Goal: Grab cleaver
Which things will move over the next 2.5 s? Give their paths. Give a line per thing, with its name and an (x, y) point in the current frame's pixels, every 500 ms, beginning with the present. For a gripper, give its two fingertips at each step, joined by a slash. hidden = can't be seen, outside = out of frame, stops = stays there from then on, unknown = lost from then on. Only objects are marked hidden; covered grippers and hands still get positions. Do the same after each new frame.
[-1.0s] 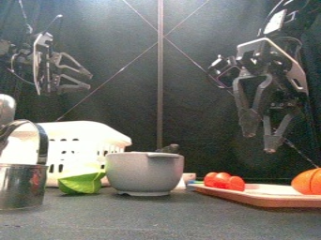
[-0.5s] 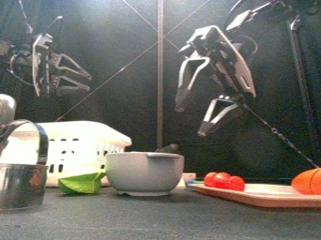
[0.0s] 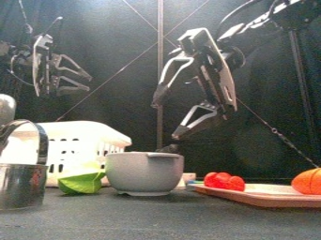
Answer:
right gripper: (154, 106)/(174, 138) (156, 112)/(172, 144) (151, 120)/(169, 149) (146, 129)/(166, 154) (150, 142)/(164, 156) (152, 152)/(162, 157)

